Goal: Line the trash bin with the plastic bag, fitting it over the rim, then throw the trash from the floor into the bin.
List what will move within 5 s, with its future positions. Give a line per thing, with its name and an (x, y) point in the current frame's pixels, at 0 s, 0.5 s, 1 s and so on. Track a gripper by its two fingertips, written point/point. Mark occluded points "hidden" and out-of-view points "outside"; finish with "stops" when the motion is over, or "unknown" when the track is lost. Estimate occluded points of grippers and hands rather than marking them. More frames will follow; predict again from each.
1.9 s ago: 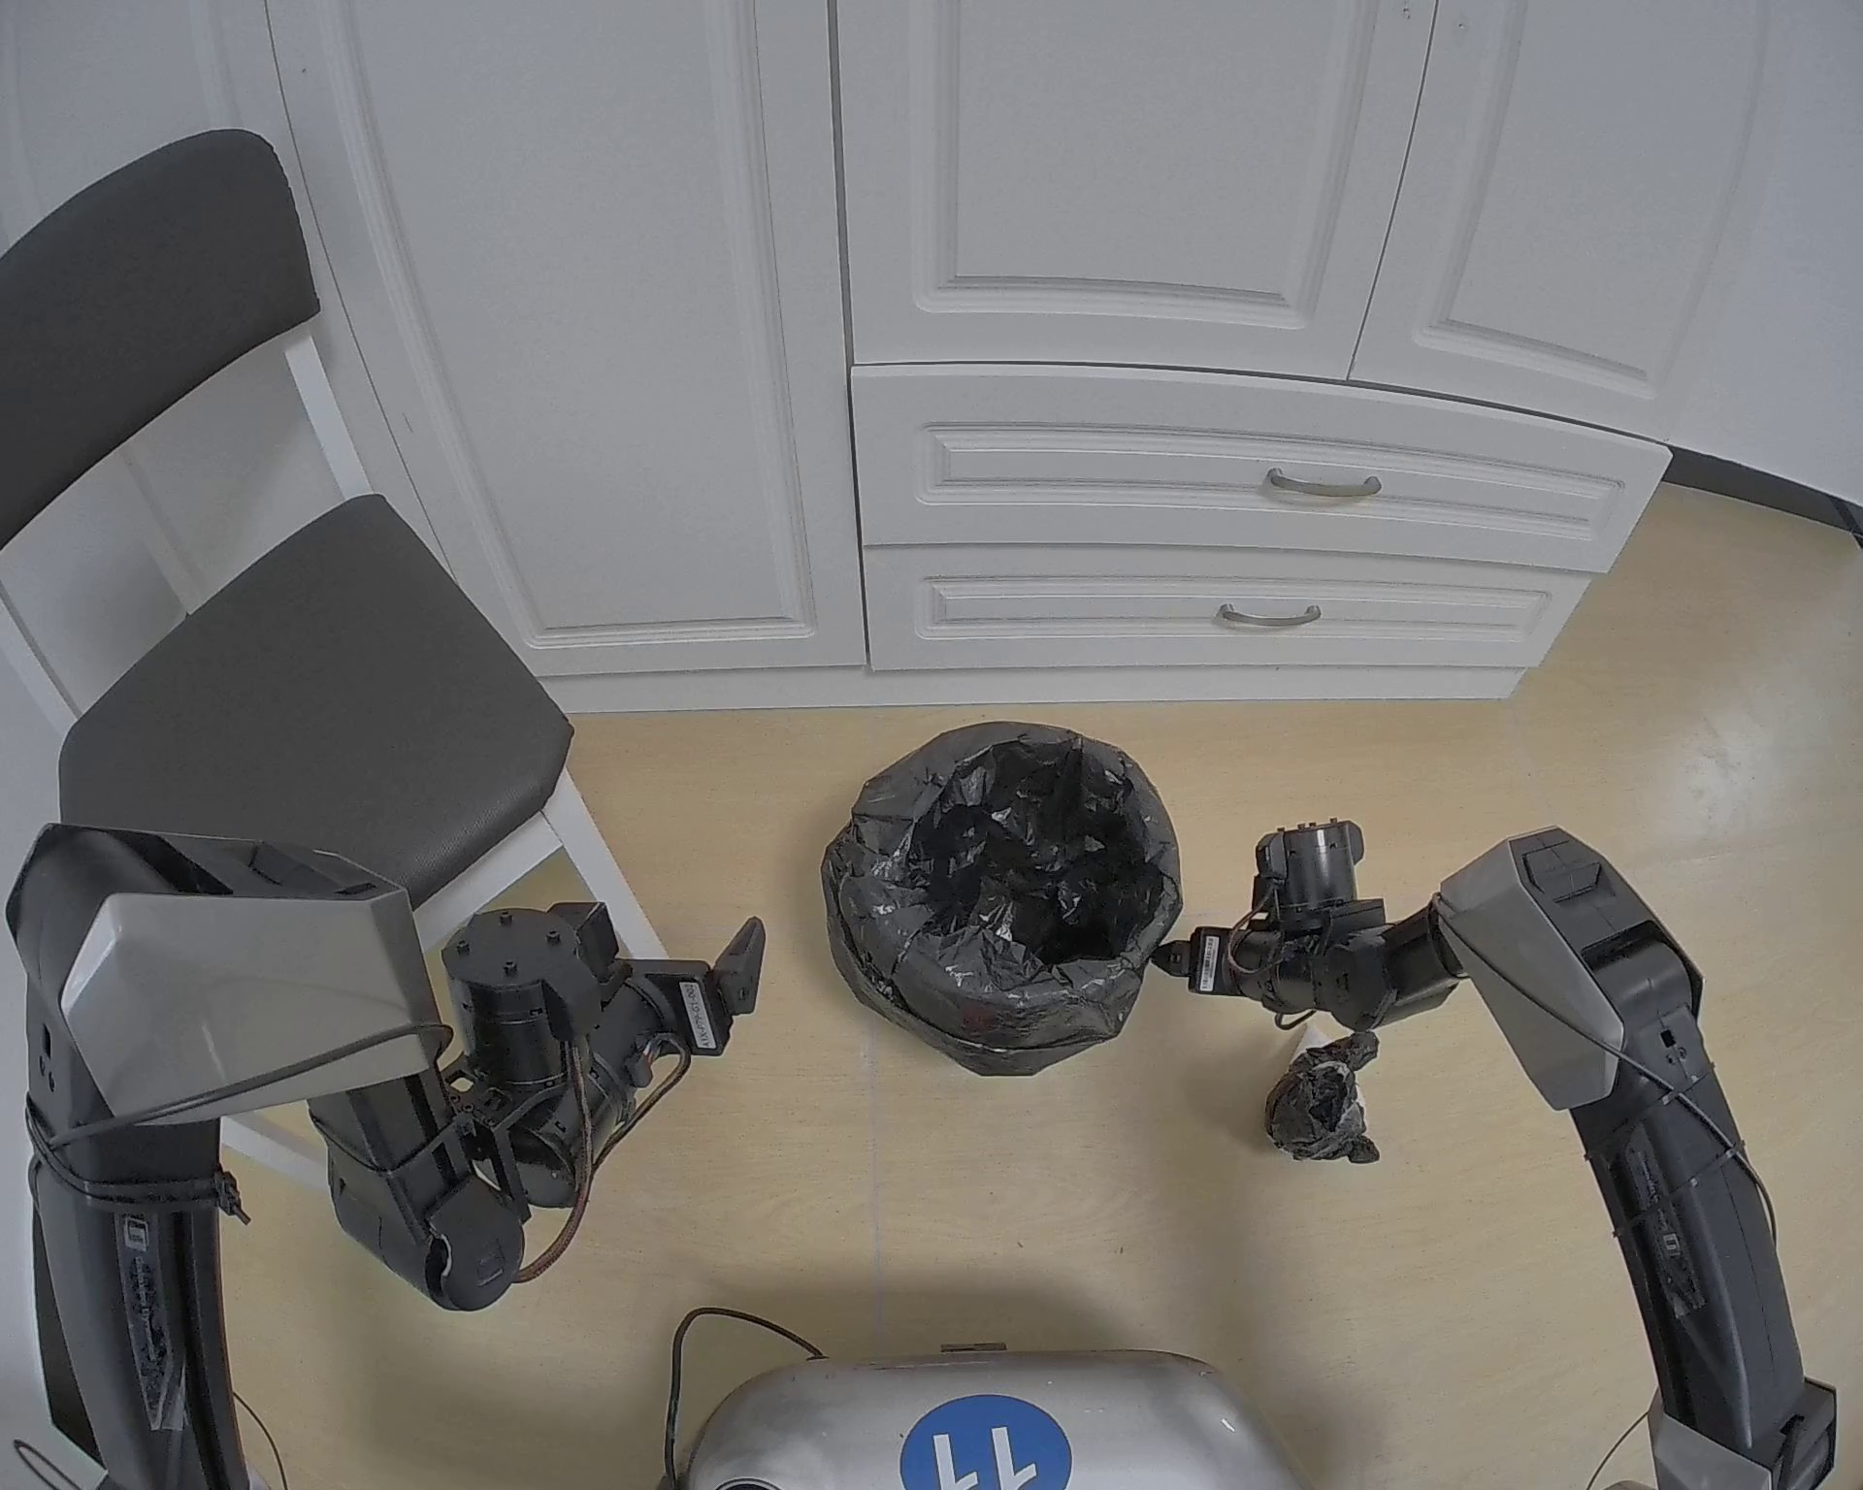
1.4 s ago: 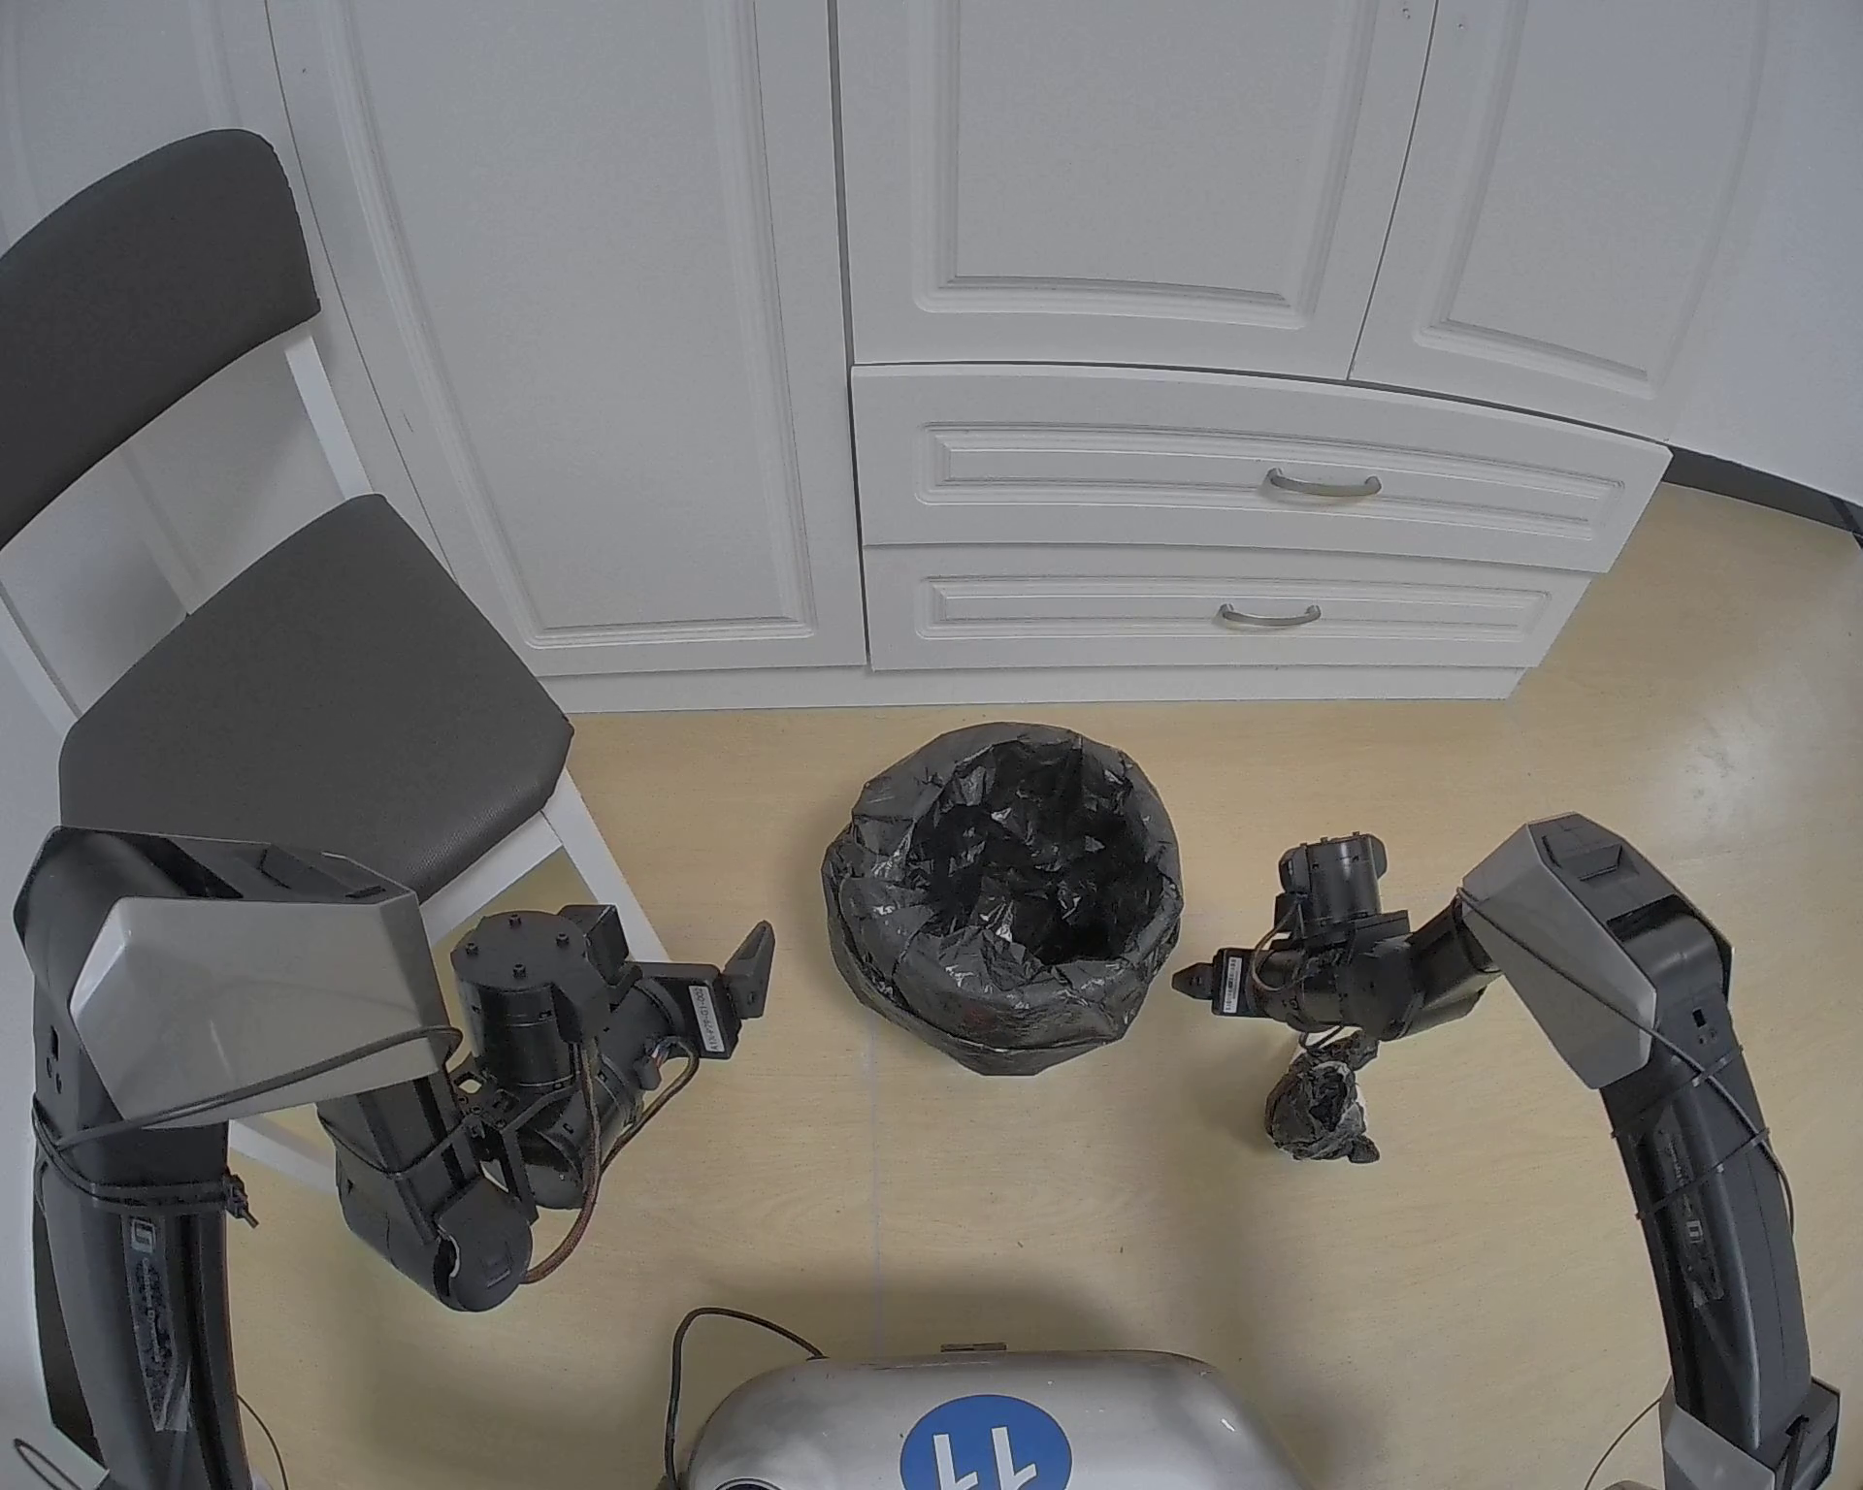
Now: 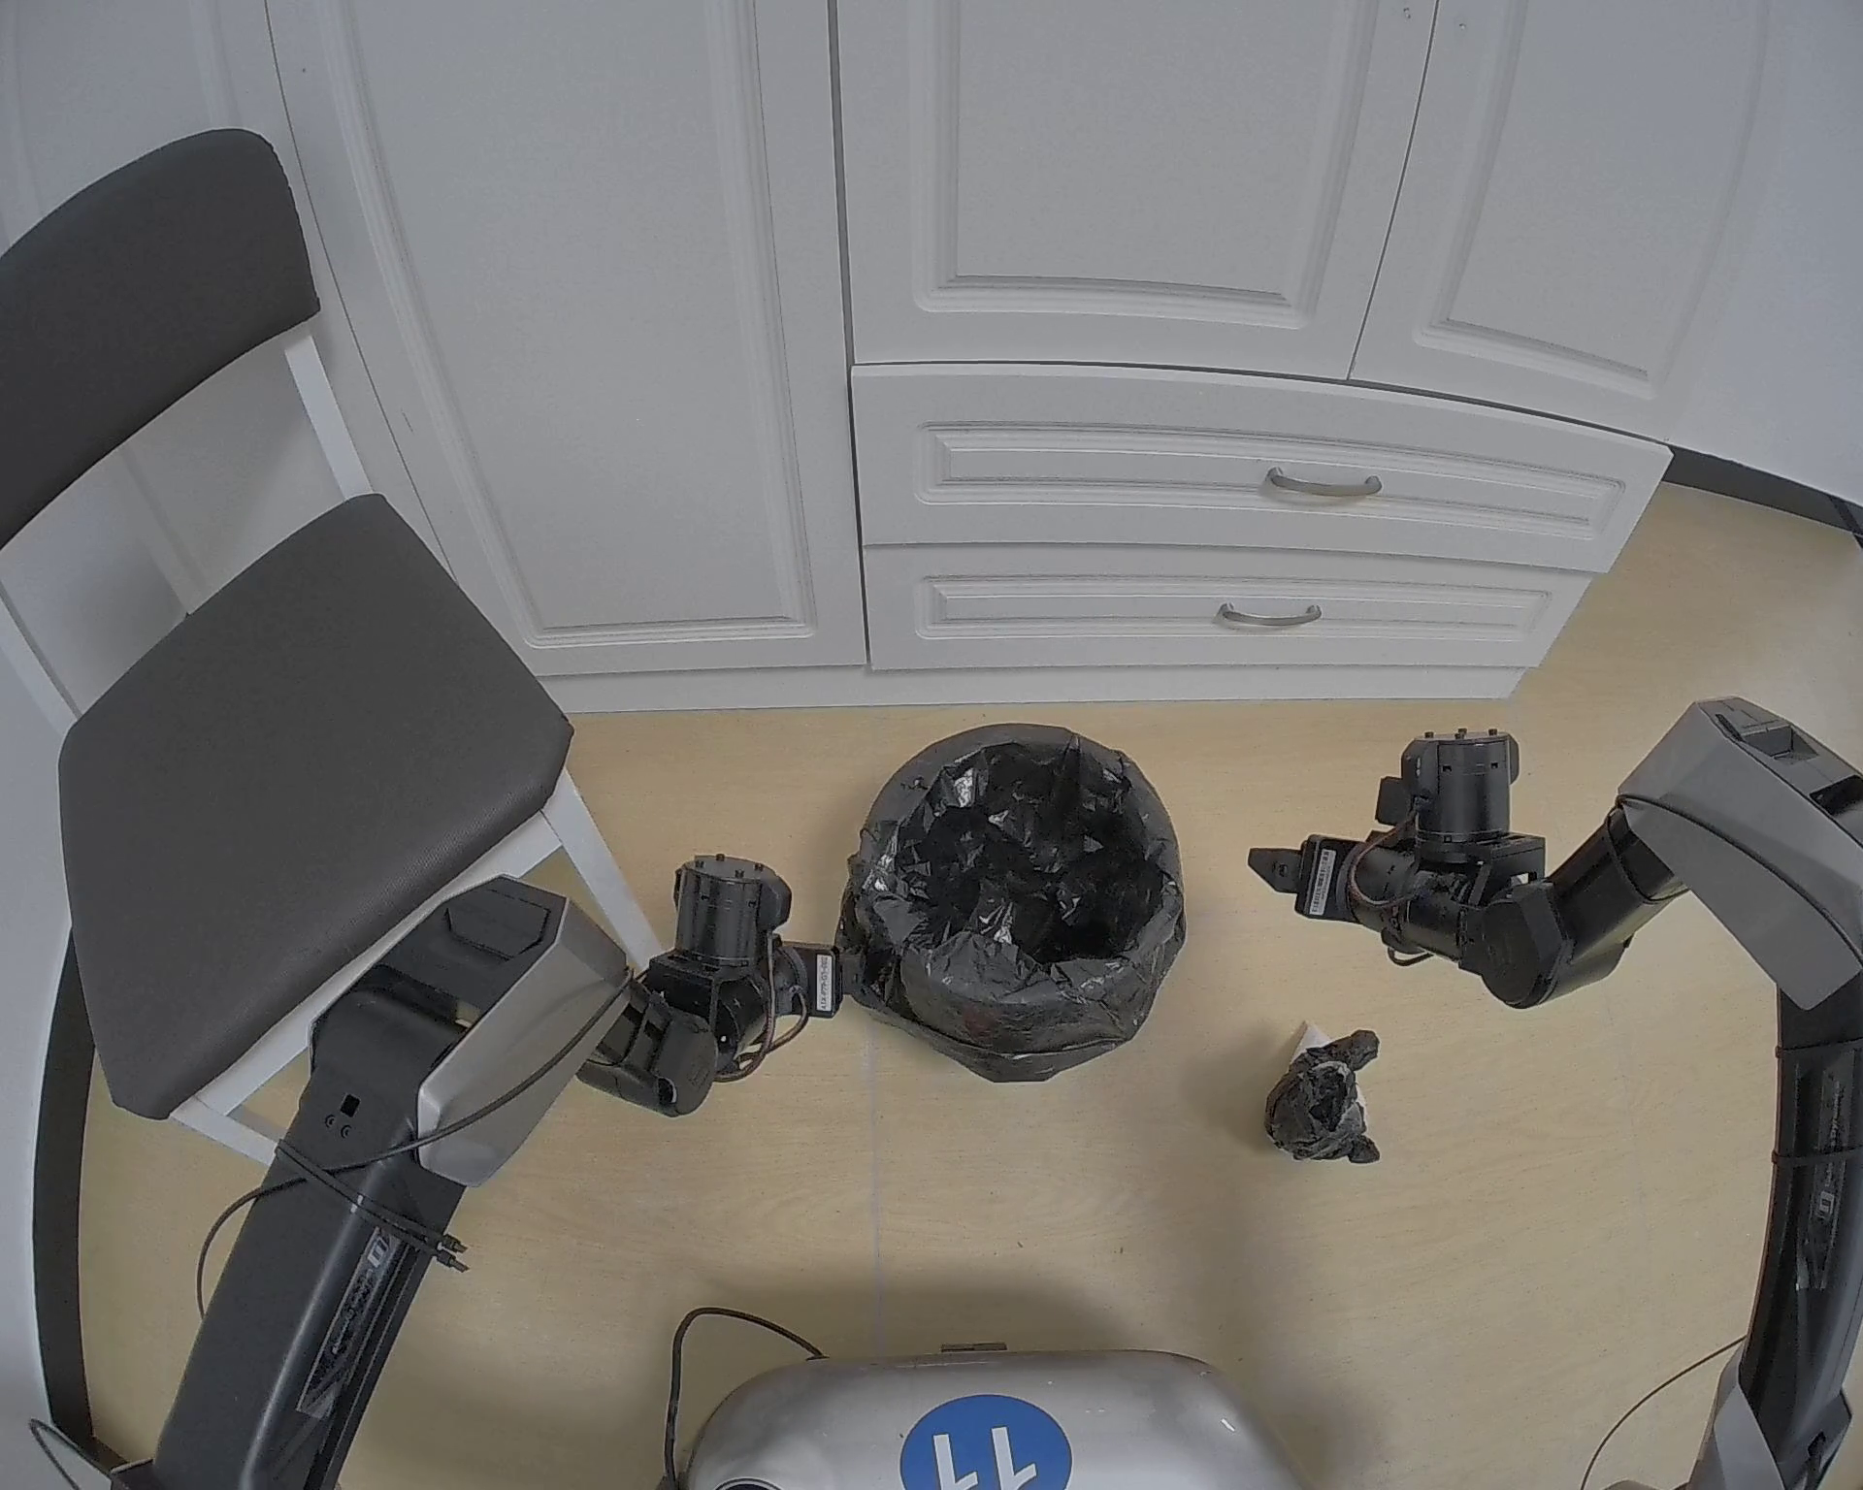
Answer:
black plastic bag: (1013, 902) (1015, 900) (1005, 902) (985, 903) (978, 902) (978, 902) (993, 946) (993, 951) (993, 956) (989, 974) (969, 1044)
round trash bin: (1016, 902) (1018, 900) (1008, 900) (990, 901) (987, 899) (987, 899) (996, 940) (996, 945) (996, 950) (992, 968) (974, 1036)
robot's left gripper: (745, 940)/(858, 950) (765, 929)/(877, 938) (730, 921)/(846, 928) (710, 883)/(826, 888) (678, 825)/(796, 829) (670, 789)/(787, 791) (728, 823)/(846, 828) (712, 859)/(830, 867) (734, 882)/(847, 894) (742, 931)/(855, 948) (713, 896)/(825, 909)
robot's right gripper: (1258, 858)/(1363, 870) (1227, 853)/(1331, 867) (1169, 788)/(1258, 829) (1146, 914)/(1231, 943) (1174, 858)/(1262, 885) (1154, 773)/(1242, 805) (1131, 838)/(1221, 864) (1137, 860)/(1229, 884) (1119, 872)/(1209, 895) (1101, 930)/(1193, 948) (1073, 982)/(1172, 990)

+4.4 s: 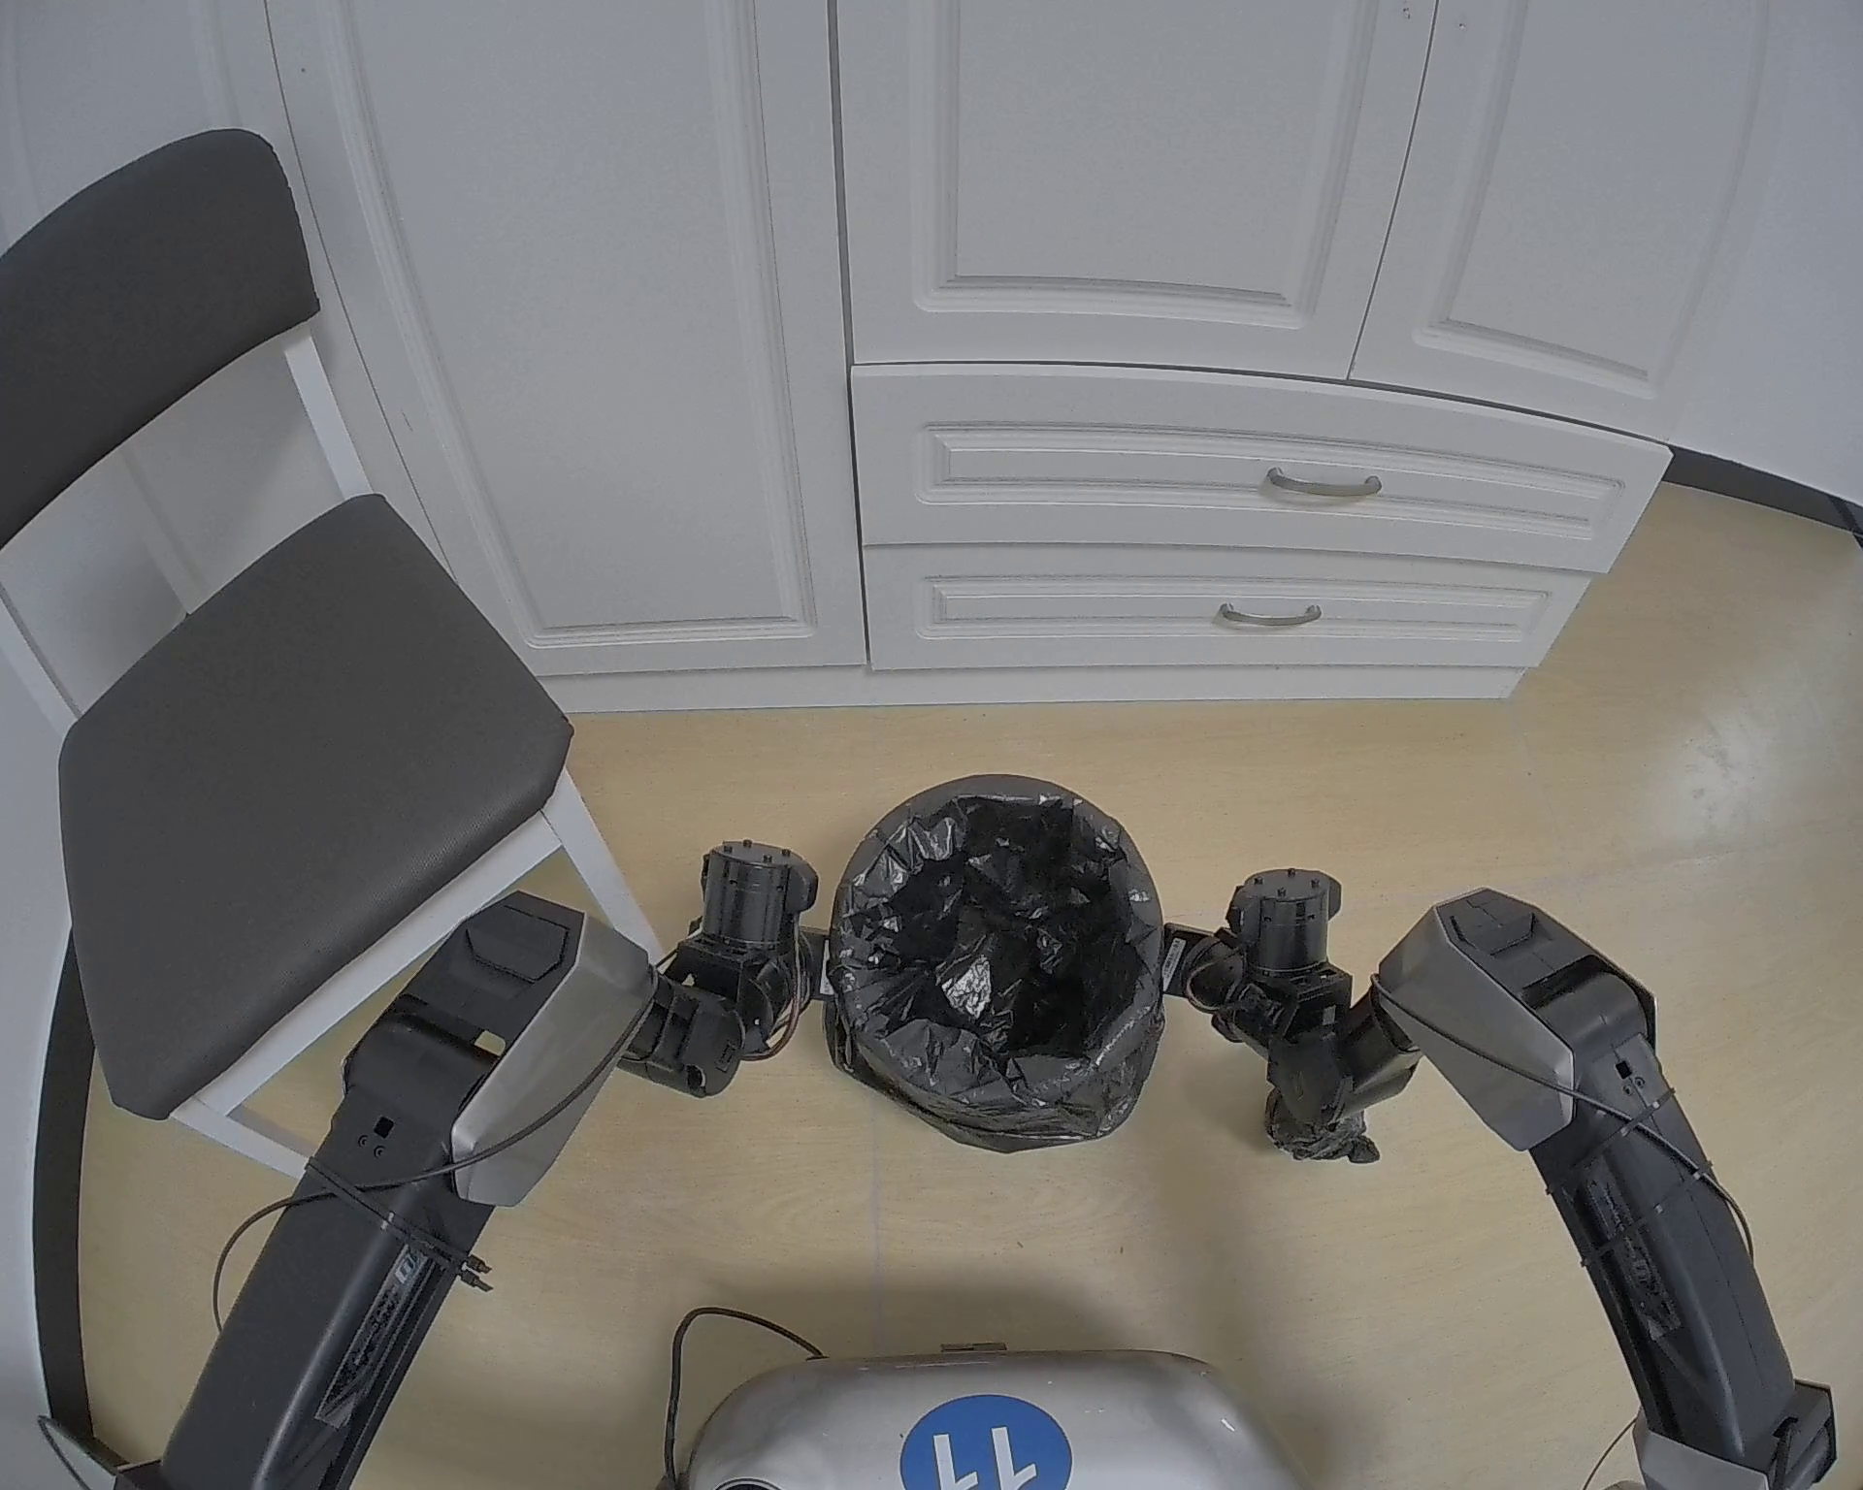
black plastic bag: (993, 960) (973, 1030) (954, 1079) (935, 1047) (926, 1026) (957, 1047) (975, 1062) stops
round trash bin: (996, 954) (978, 1022) (959, 1071) (939, 1044) (929, 1026) (960, 1047) (978, 1062) stops
robot's left gripper: (745, 921)/(858, 937) (718, 898)/(831, 912) (707, 949)/(820, 967) (679, 925)/(791, 940) (648, 930)/(758, 953) (679, 956)/(785, 996) (715, 950)/(821, 992) (655, 980)/(765, 1024) (598, 996)/(720, 1045) (576, 1013)/(727, 1061) (527, 979)/(696, 1016)
robot's right gripper: (1106, 925)/(1198, 944) (1084, 979)/(1181, 989) (1103, 944)/(1201, 955) (1111, 915)/(1207, 930) (1109, 916)/(1206, 932) (1113, 909)/(1210, 925) (1127, 889)/(1225, 907) (1180, 896)/(1285, 900) (1268, 973)/(1380, 957) (1345, 1020)/(1458, 996) (1361, 1060)/(1474, 1044)

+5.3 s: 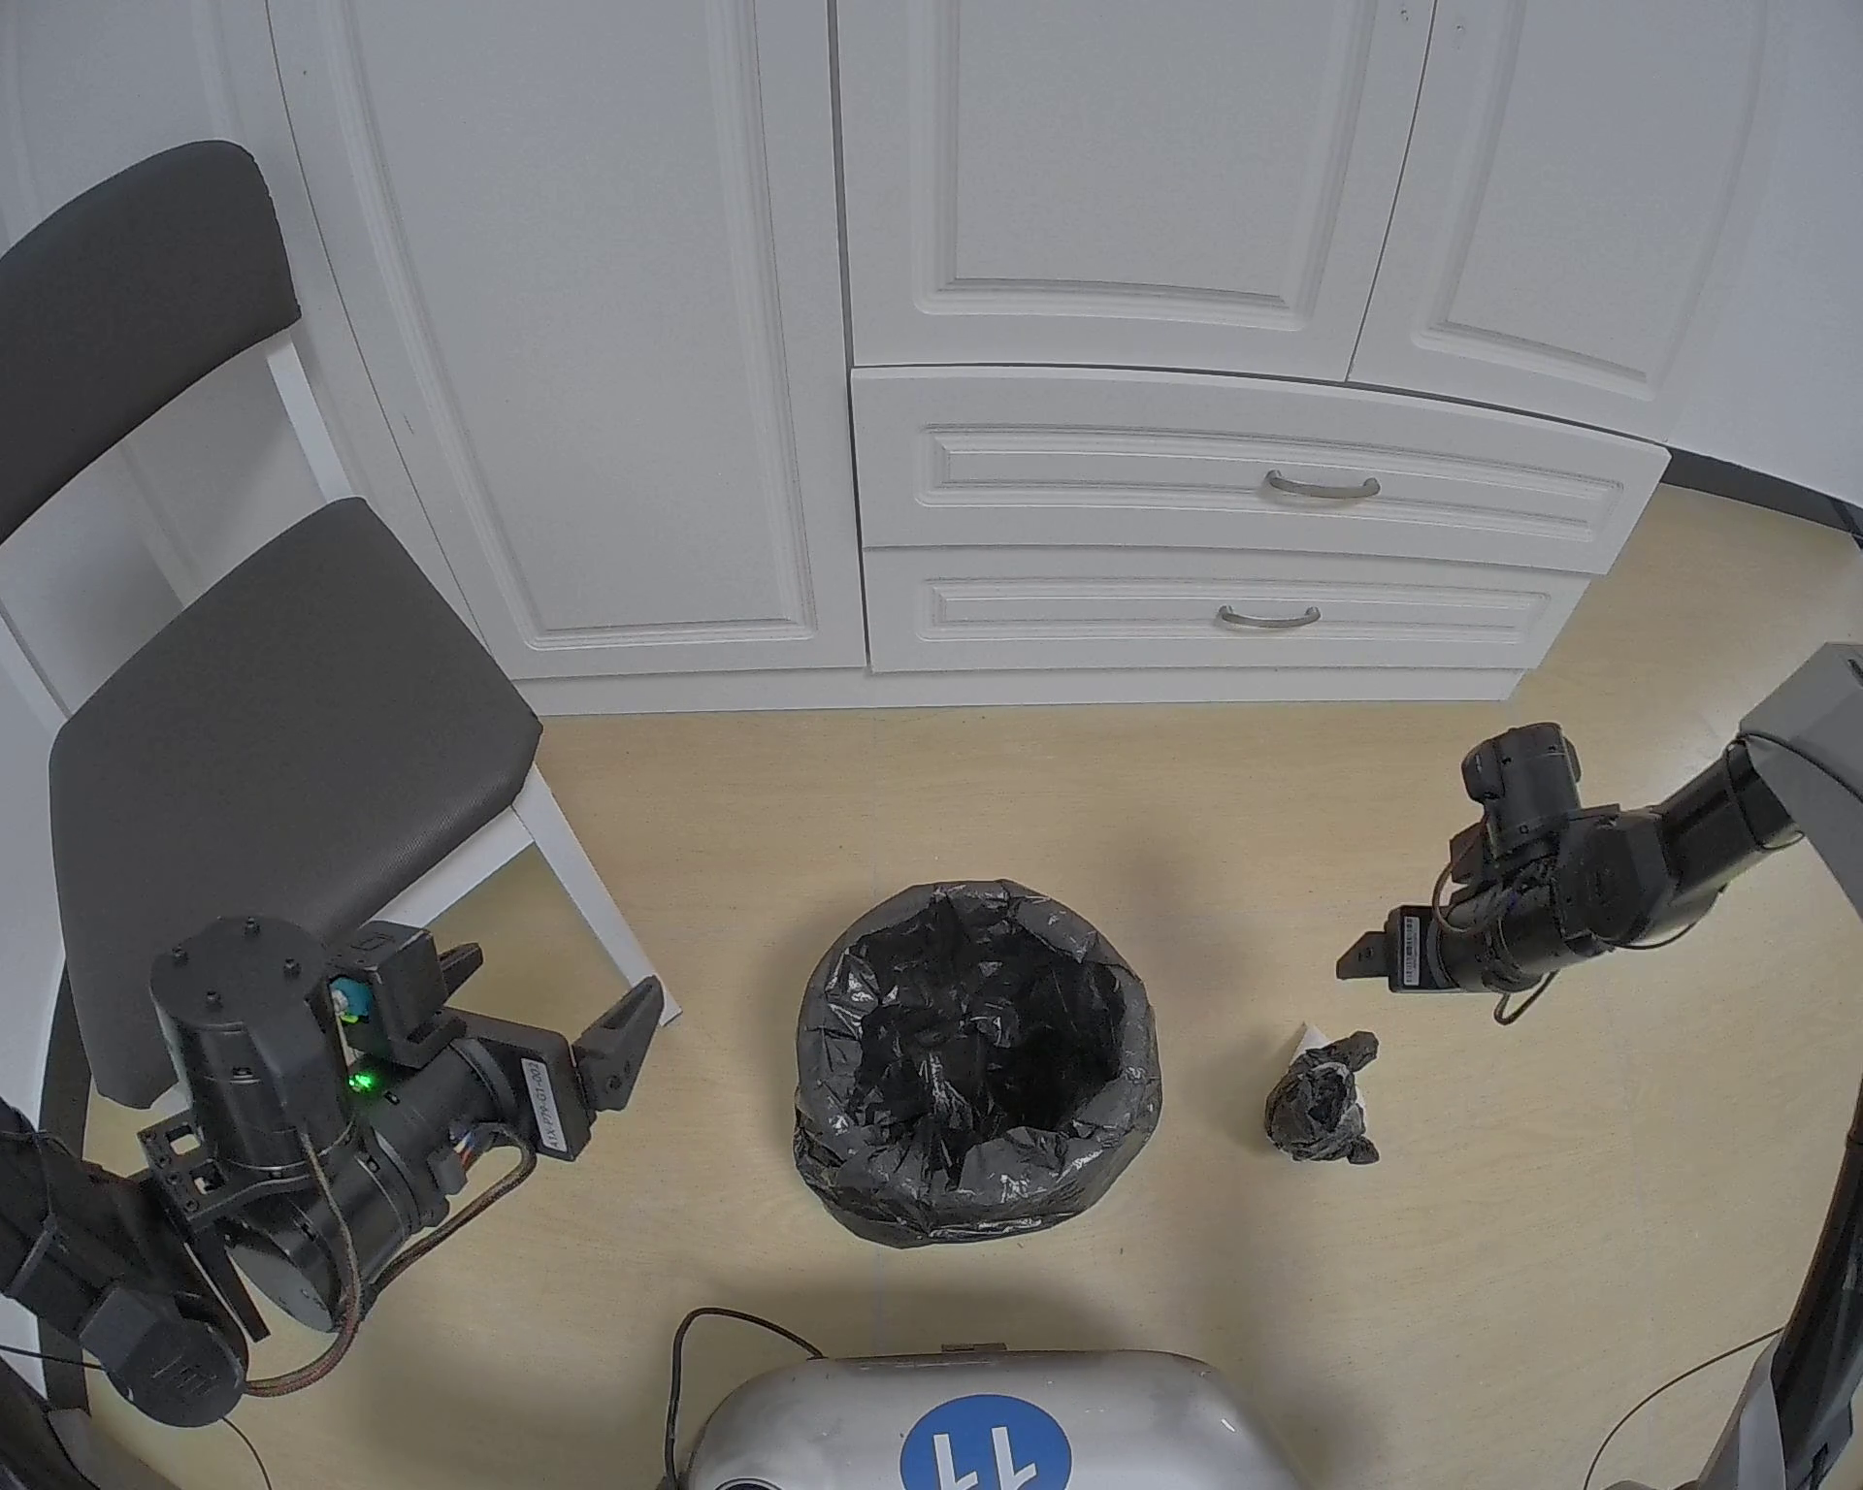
crumpled black and white trash: (1322, 1097) (1322, 1097) (1322, 1097) (1301, 1100) (1351, 957) (1214, 915) (1077, 873) (1045, 922) (1013, 970) (981, 1019) (966, 1013)
robot's left gripper: (476, 956)/(648, 986) (428, 933)/(601, 959) (414, 921)/(589, 951) (392, 893)/(569, 923) (349, 851)/(529, 889) (296, 816)/(479, 867) (177, 759)/(351, 799) (135, 750)/(306, 790) (139, 763)/(309, 807) stops
robot's right gripper: (1345, 972)/(1456, 973) (1295, 1048)/(1393, 1061) (1281, 1065)/(1376, 1080) (1331, 1076)/(1336, 1077) (1396, 930)/(1401, 931) (1358, 742)/(1364, 744) (1127, 814)/(1134, 817) (987, 954)/(994, 957) (1011, 1033)/(1017, 1035) (998, 1020)/(1003, 1023) (967, 1027)/(972, 1031)

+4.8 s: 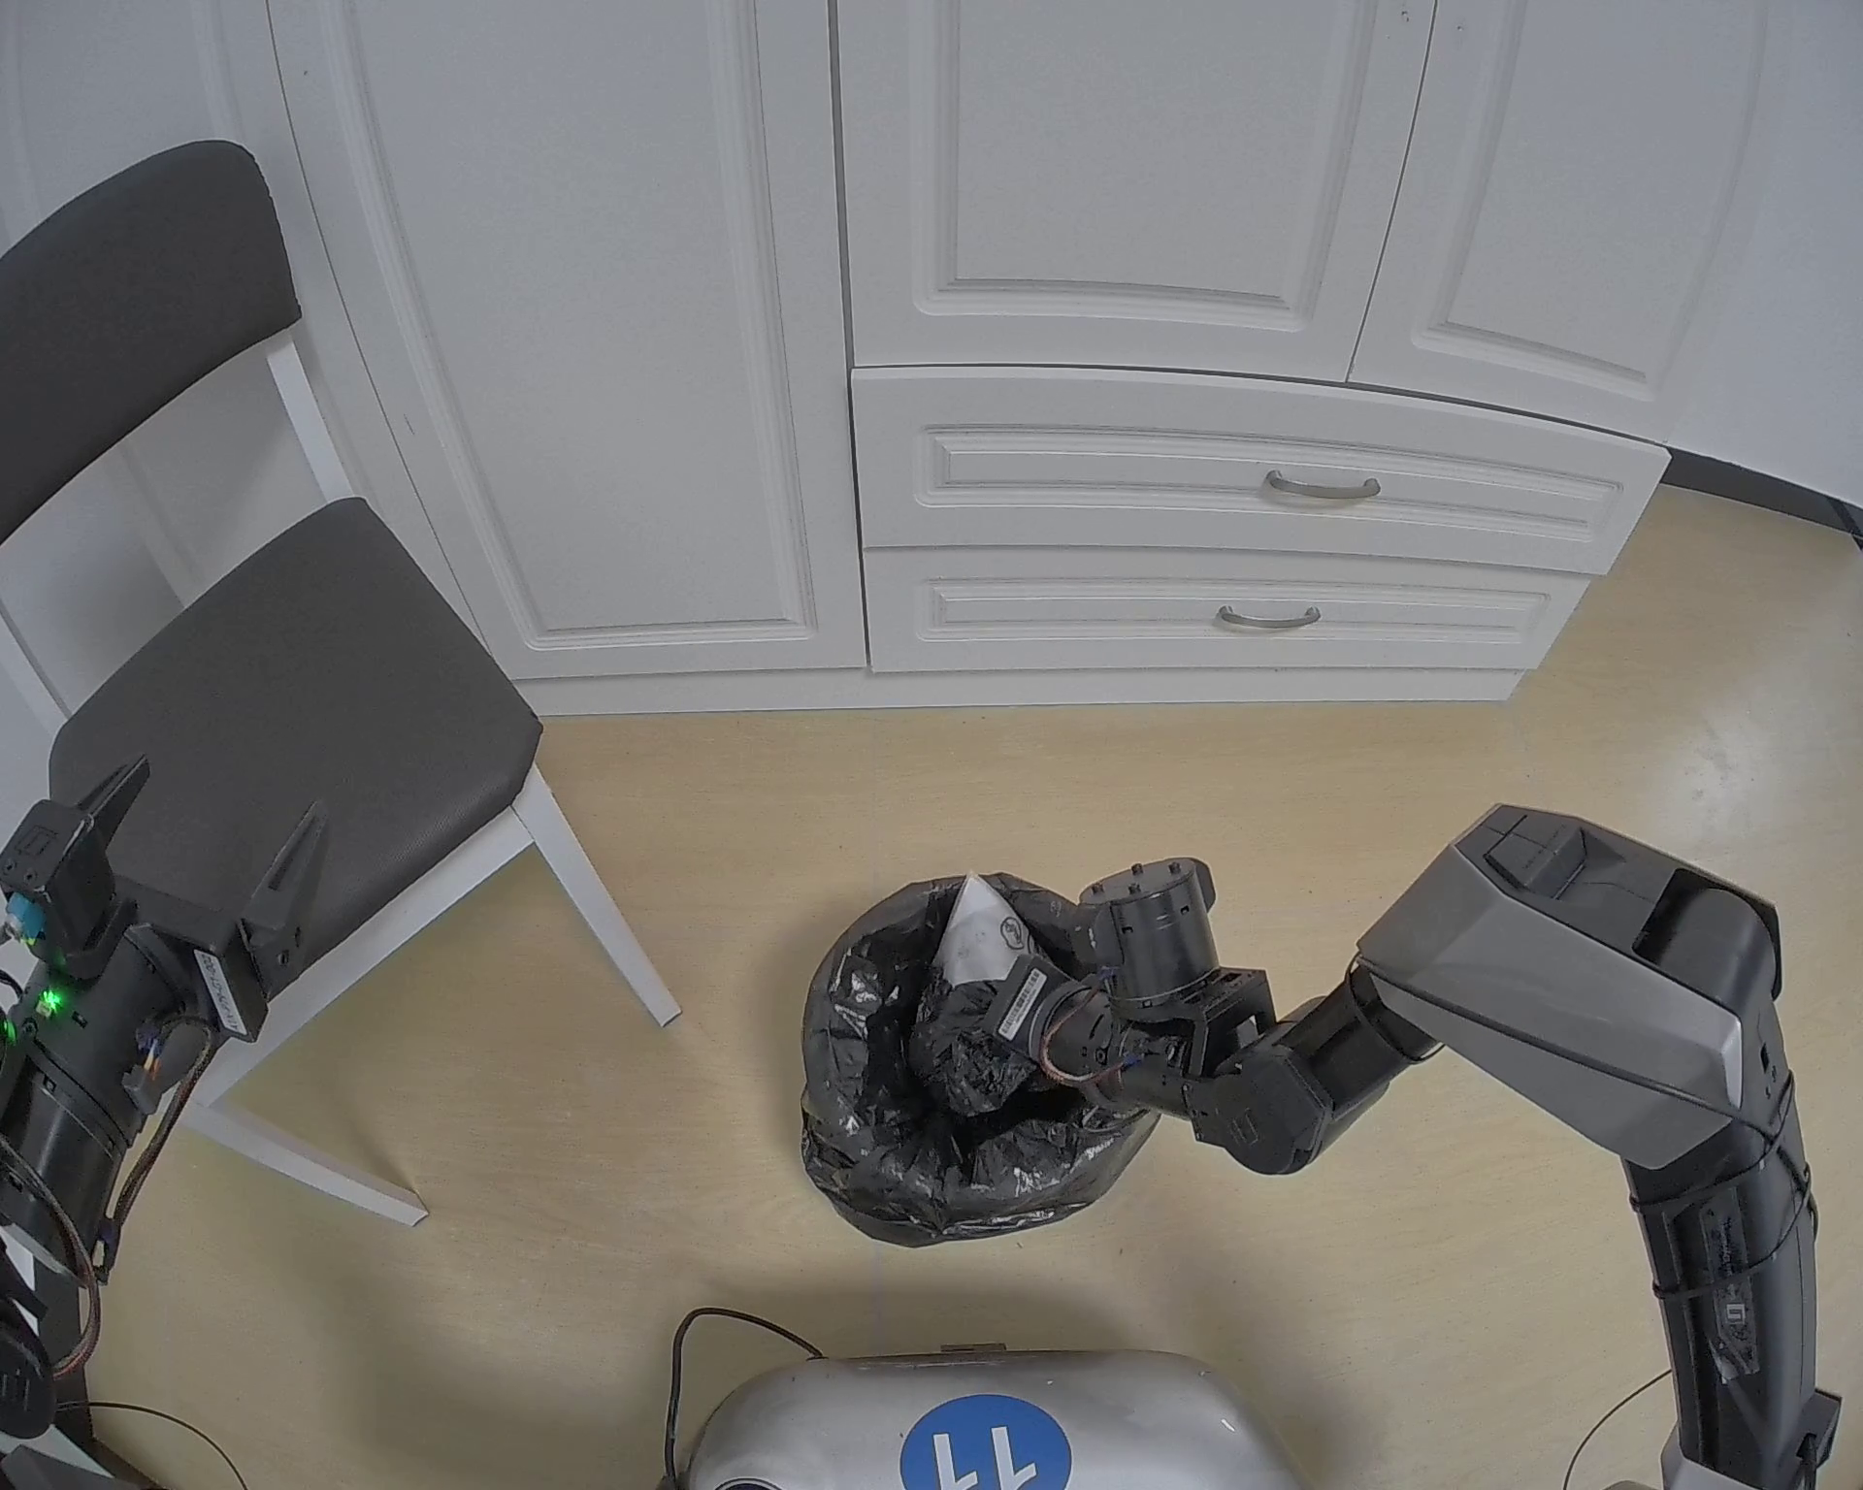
crumpled black and white trash: (981, 1016) (943, 1010) (949, 1033) (937, 1033) (964, 1042) (975, 1083) stops
robot's left gripper: (143, 768)/(313, 813) (139, 767)/(310, 812) (138, 767)/(309, 813) (137, 767)/(308, 812) (143, 774)/(314, 824) (142, 774)/(314, 824) (142, 791)/(312, 841) (98, 754)/(263, 787) outside/(108, 696) outside outside/(26, 1158)
robot's right gripper: (992, 1015)/(997, 1018) (959, 976)/(964, 980) (971, 990)/(977, 994) (955, 995)/(962, 998) (982, 986)/(987, 990) (976, 915)/(1070, 998) (1054, 835)/(1178, 897) (1407, 799)/(1543, 803) outside outside (1809, 1196)/outside

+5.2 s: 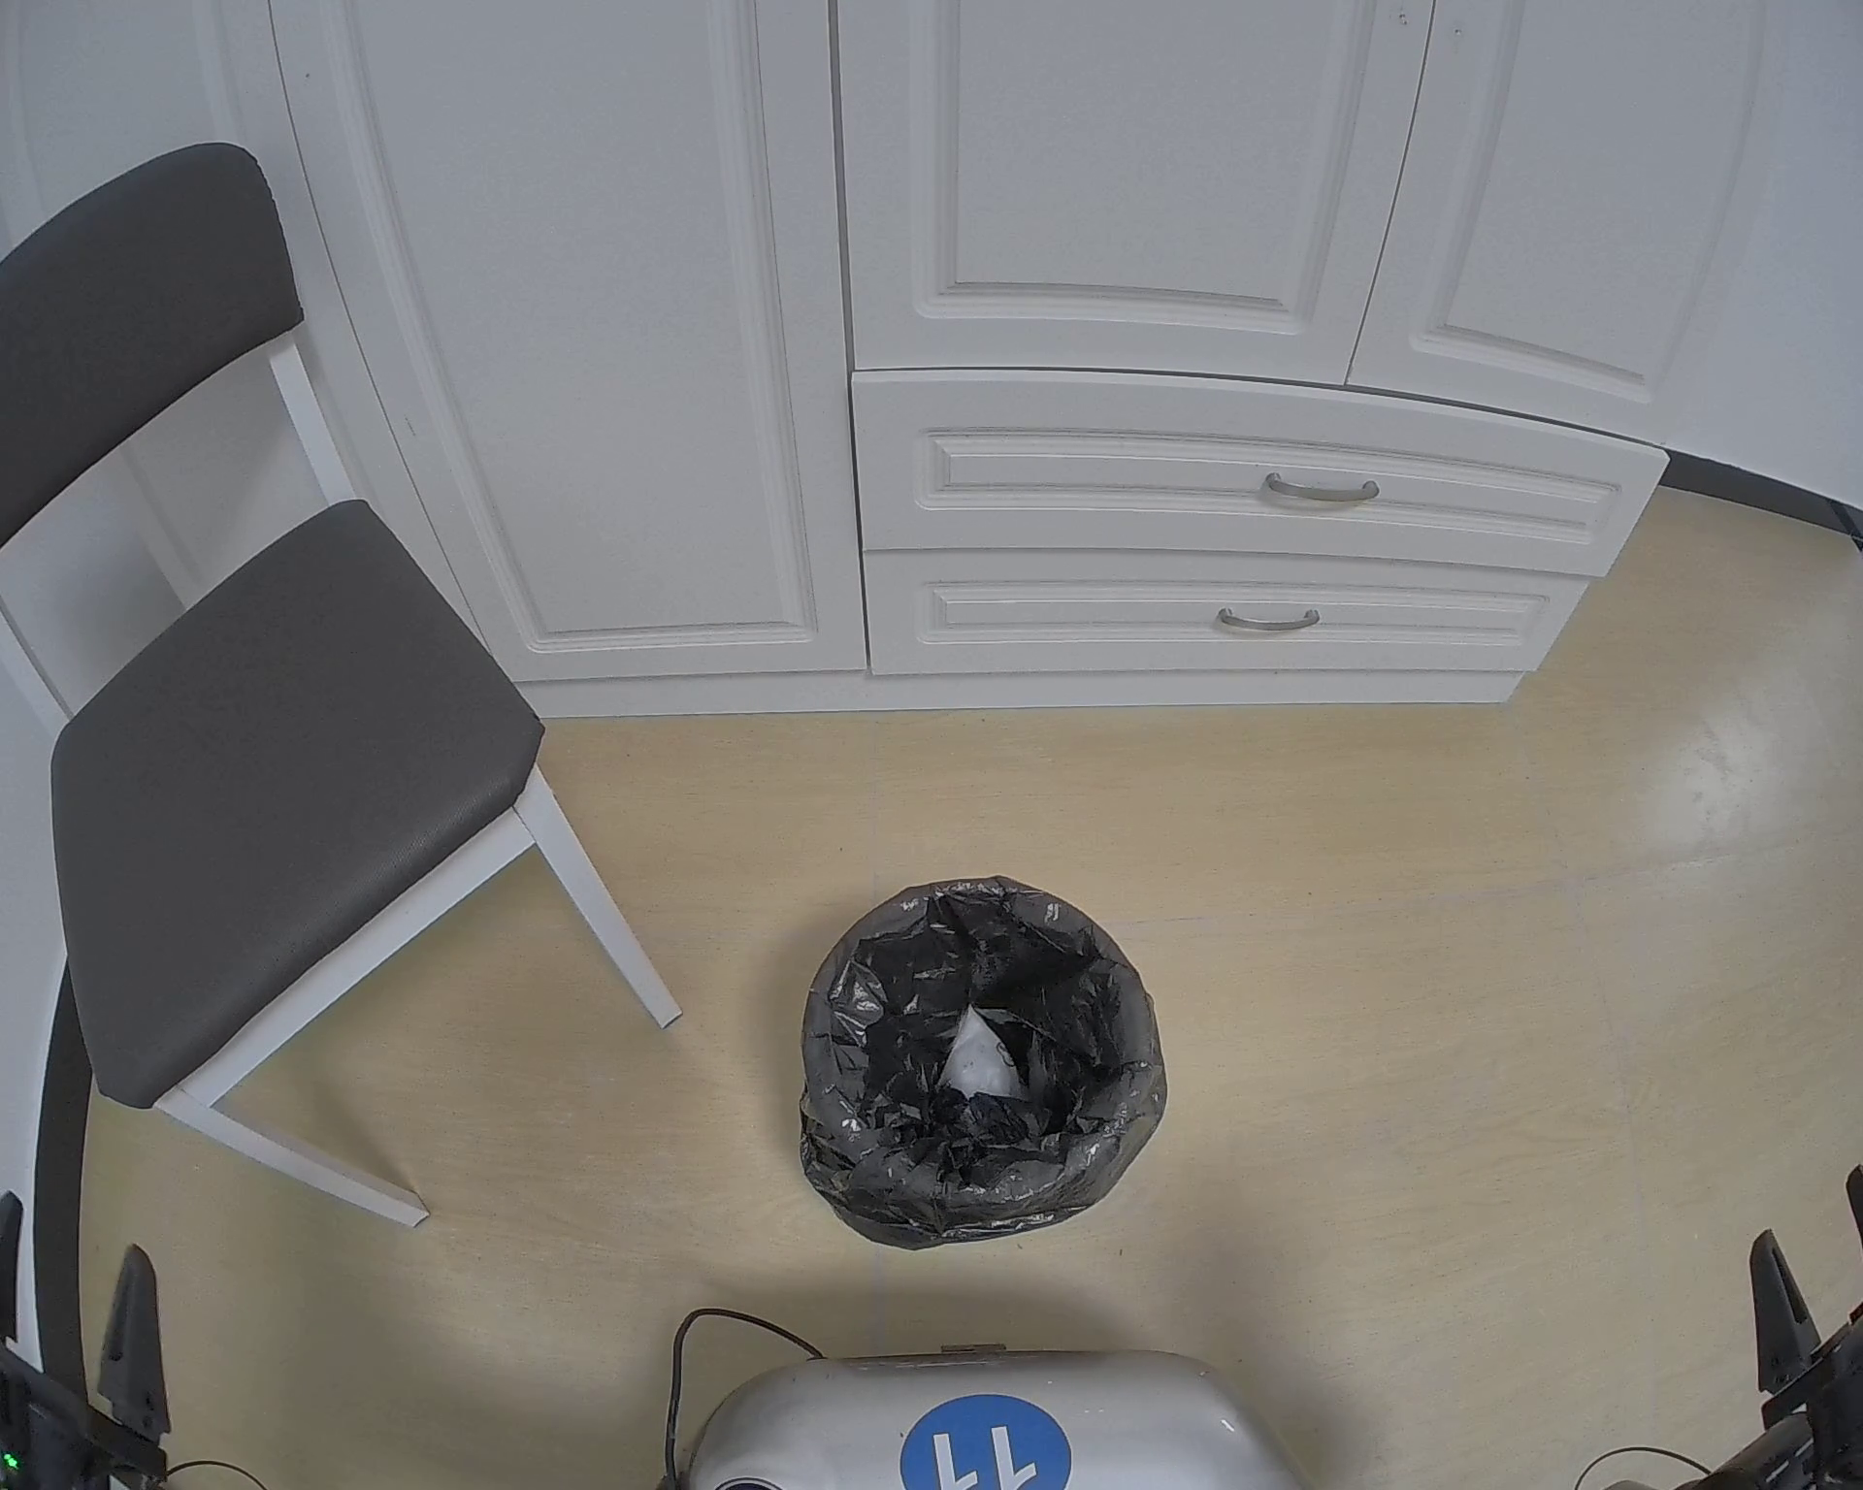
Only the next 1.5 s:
robot's left gripper: (17, 1201)/(136, 1250) (59, 1237)/(181, 1288) (85, 1249)/(222, 1323) unknown
robot's right gripper: (1765, 1237)/(1853, 1176) (1756, 1247)/(1838, 1189) (1732, 1272)/(1833, 1201) unknown

